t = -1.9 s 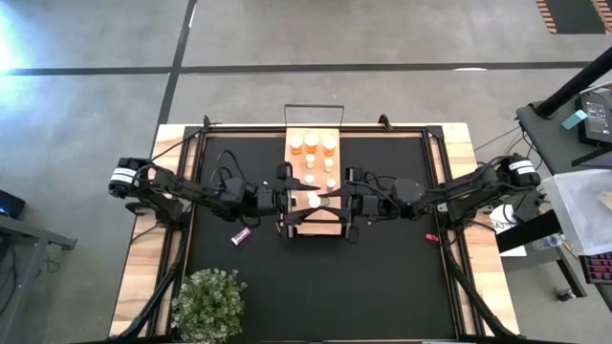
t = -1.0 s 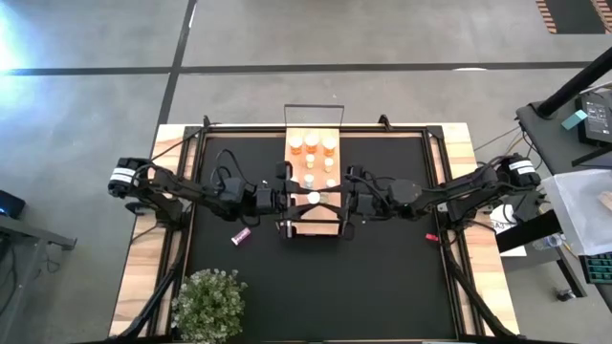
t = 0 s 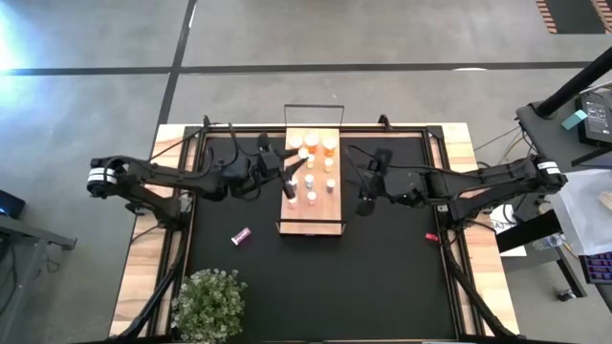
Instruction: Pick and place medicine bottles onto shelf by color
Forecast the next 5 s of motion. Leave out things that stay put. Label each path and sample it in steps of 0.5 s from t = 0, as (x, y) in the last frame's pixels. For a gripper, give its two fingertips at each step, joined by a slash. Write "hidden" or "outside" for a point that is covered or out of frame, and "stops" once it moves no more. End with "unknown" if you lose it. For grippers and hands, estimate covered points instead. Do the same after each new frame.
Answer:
small yellow bottle with white cap: (303, 156) (298, 156) (293, 156) (289, 157) (290, 159) (292, 161) stops
left gripper: (300, 150)/(308, 159) (295, 152)/(303, 158) (291, 153)/(298, 158) (287, 155)/(294, 158) (288, 157)/(295, 161) (289, 159)/(295, 163) (289, 160)/(295, 164) (294, 159)/(301, 164) (294, 159)/(300, 165) (289, 157)/(295, 165) (284, 155)/(290, 165)

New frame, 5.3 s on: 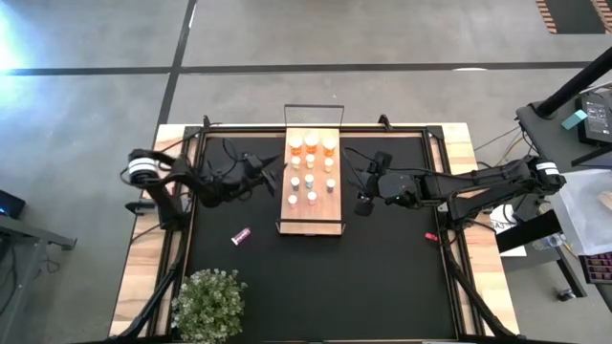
pink bottle with white cap: (241, 236) (241, 236) (241, 236) (241, 236) (241, 236) hidden hidden hidden hidden (245, 275) (252, 268)
left gripper: (281, 154)/(287, 165) (276, 161)/(281, 172) (271, 178)/(273, 190) (240, 214)/(242, 225) (236, 229)/(241, 242) (235, 230)/(243, 242) (236, 235)/(243, 246) (237, 241)/(243, 250) (238, 251)/(243, 260) (240, 272)/(244, 282) (247, 265)/(251, 274)
right gripper: (355, 168)/(347, 182) (355, 168)/(347, 182) (355, 168)/(347, 182) (355, 168)/(347, 182) (355, 168)/(347, 182) (355, 168)/(347, 182) (355, 168)/(347, 182) (355, 168)/(347, 182) (355, 168)/(347, 182) (349, 173)/(345, 185) (337, 211)/(338, 225)

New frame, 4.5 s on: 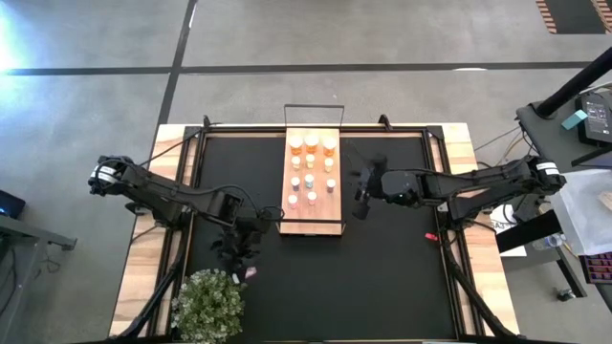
pink bottle with white cap: (245, 275) (252, 268) (259, 258) (259, 258) (266, 252) (265, 252) (265, 252) (265, 252) (266, 251) (270, 248) (276, 246)
left gripper: (240, 272)/(244, 282) (247, 265)/(251, 274) (255, 257)/(259, 266) (255, 257)/(259, 266) (261, 251)/(266, 260) (260, 251)/(265, 260) (260, 251)/(265, 260) (260, 251)/(265, 259) (260, 250)/(265, 259) (264, 247)/(269, 256) (269, 246)/(274, 254)
right gripper: (349, 173)/(345, 185) (337, 211)/(338, 225) (309, 236)/(313, 251) (274, 249)/(279, 265) (269, 247)/(271, 260) (268, 247)/(271, 259) (268, 247)/(271, 258) (268, 247)/(271, 257) (268, 246)/(271, 255) (270, 243)/(273, 253) (276, 239)/(277, 253)

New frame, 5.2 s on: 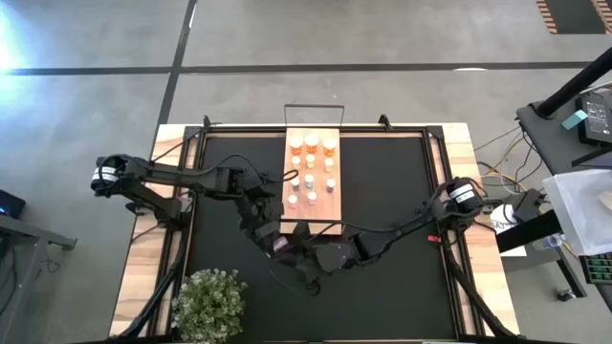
pink bottle with white cap: (276, 247) (281, 237) (287, 227) stops
left gripper: (269, 247)/(274, 255) (274, 237)/(279, 245) (279, 227)/(285, 236) (279, 226)/(284, 235) (279, 224)/(283, 234) (278, 223)/(282, 233) (277, 225)/(280, 236) stops
right gripper: (278, 238)/(277, 255) (287, 234)/(283, 249) (292, 233)/(289, 247) (291, 229)/(288, 244) (290, 224)/(288, 241) (290, 220)/(288, 239) (287, 223)/(286, 238) (284, 226)/(284, 237) (281, 223)/(284, 235) (281, 219)/(285, 232) (284, 219)/(288, 230)

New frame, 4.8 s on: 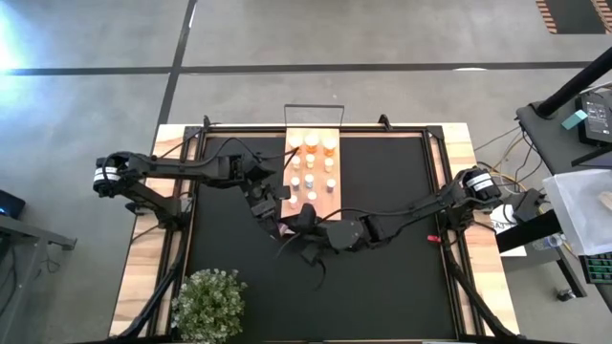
pink bottle with white cap: (284, 226) (288, 224) (298, 218) (332, 196) (346, 187) (350, 187) (339, 191) (331, 197) (334, 193) (344, 183) (343, 204)
left gripper: (275, 228)/(281, 238) (278, 228)/(285, 234) (280, 226)/(288, 230) (281, 223)/(290, 224) (280, 220)/(288, 219) (279, 187)/(277, 199) (268, 169)/(269, 183) (260, 171)/(263, 183) (268, 170)/(270, 184) (283, 162)/(286, 176) (297, 167)/(297, 179)
right gripper: (282, 220)/(286, 231) (286, 217)/(290, 229) (297, 210)/(302, 222) (332, 190)/(337, 200) (348, 182)/(349, 192) (352, 183)/(350, 193) (342, 189)/(338, 198) (334, 195)/(330, 203) (337, 191)/(333, 199) (347, 183)/(340, 191) (345, 202)/(340, 212)

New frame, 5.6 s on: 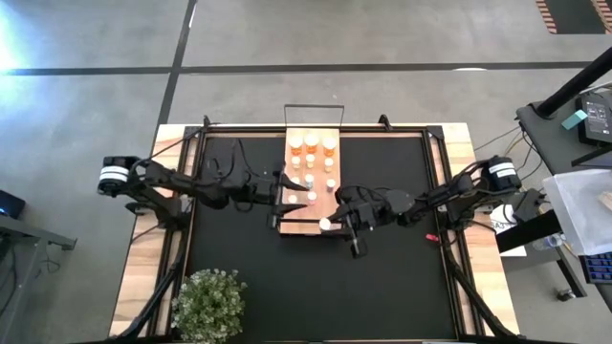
pink bottle with white cap: (325, 225) (318, 216) (313, 212) stops
left gripper: (309, 190)/(308, 205) (311, 198)/(308, 213) (314, 200)/(310, 215) stops
right gripper: (327, 219)/(322, 231) (321, 211)/(316, 222) (317, 207)/(312, 218) (313, 204)/(309, 215) stops

